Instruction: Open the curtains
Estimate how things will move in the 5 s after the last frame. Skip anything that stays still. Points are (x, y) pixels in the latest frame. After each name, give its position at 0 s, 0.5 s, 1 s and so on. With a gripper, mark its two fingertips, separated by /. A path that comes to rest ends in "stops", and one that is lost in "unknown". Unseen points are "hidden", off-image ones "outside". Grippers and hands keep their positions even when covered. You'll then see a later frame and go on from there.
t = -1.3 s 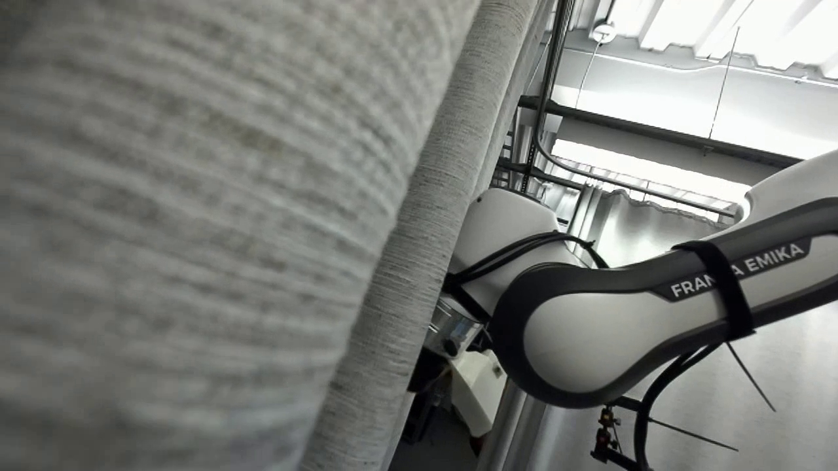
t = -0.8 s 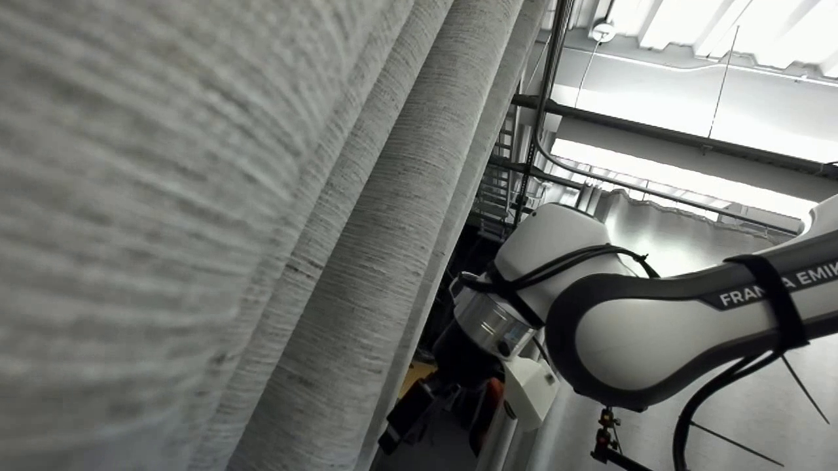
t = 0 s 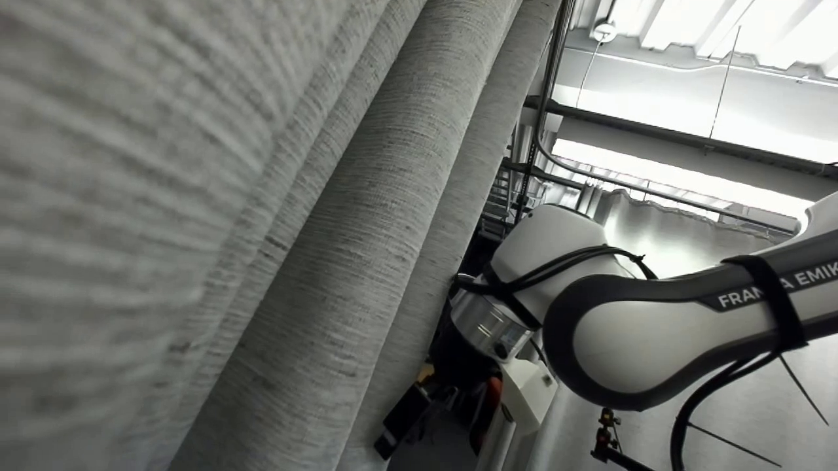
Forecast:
gray curtain: (244, 221) (242, 221) (242, 222) (242, 222) (242, 222) (242, 222) (238, 220) (238, 220) (240, 221) (250, 222) (271, 227)
black robot gripper: (381, 454)/(409, 442) (399, 442)/(425, 433) (411, 417)/(435, 403) (425, 373)/(445, 355) (433, 337)/(452, 320) (438, 307)/(457, 293) (438, 282)/(462, 274) (438, 285)/(460, 279) (439, 292)/(456, 287) (453, 302)/(464, 300) (511, 314)/(519, 312)

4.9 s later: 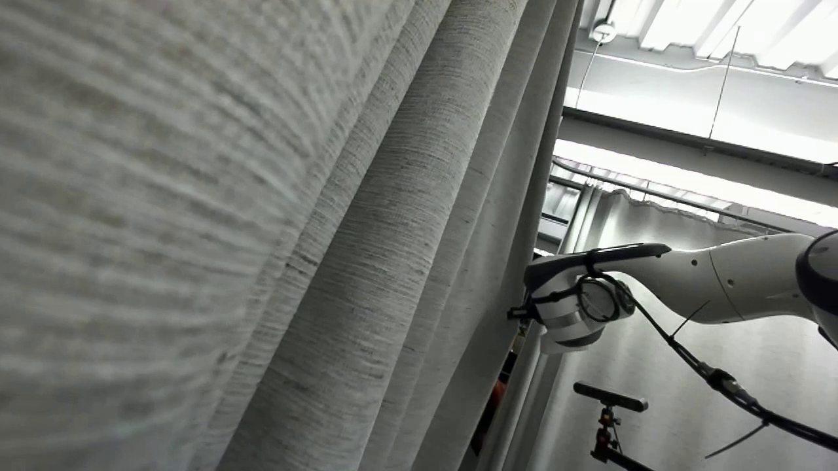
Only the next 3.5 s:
gray curtain: (270, 226) (279, 228) (288, 229) stops
black robot gripper: (508, 314)/(516, 311) (529, 316)/(536, 314) (550, 318)/(557, 316) (569, 321)/(576, 318) stops

